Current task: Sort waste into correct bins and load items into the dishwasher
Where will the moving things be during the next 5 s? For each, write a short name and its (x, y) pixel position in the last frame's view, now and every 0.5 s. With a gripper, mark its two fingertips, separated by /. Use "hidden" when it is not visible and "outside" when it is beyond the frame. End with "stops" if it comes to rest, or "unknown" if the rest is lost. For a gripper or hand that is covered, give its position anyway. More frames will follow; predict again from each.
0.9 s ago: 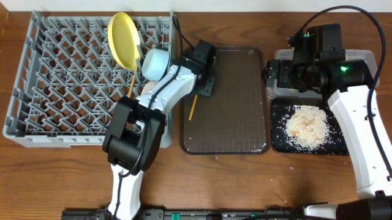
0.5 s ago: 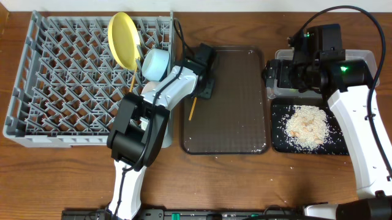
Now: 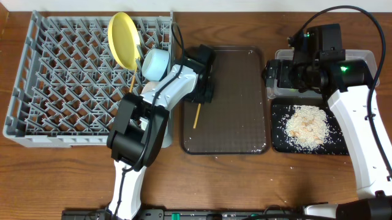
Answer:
wooden chopstick: (199, 105) (155, 94) (131, 92) (134, 98) stops
robot's left gripper: (200, 99)/(201, 99) (158, 68)/(159, 68) (121, 79)/(123, 79) (121, 78)/(136, 79) (147, 71)/(164, 72) (157, 75)/(178, 76) (129, 94)/(162, 96) (114, 134)/(145, 133) (109, 138)/(141, 135) (92, 119)/(124, 115) (99, 126)/(128, 122)

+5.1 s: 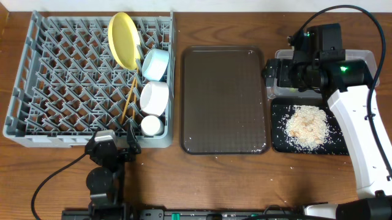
robot's right gripper: (263, 73)/(294, 75) (263, 72)/(294, 75) (263, 73)/(294, 75) (263, 68)/(294, 68) (277, 82)/(312, 76) (282, 120)/(316, 116) (281, 127)/(315, 123) stops

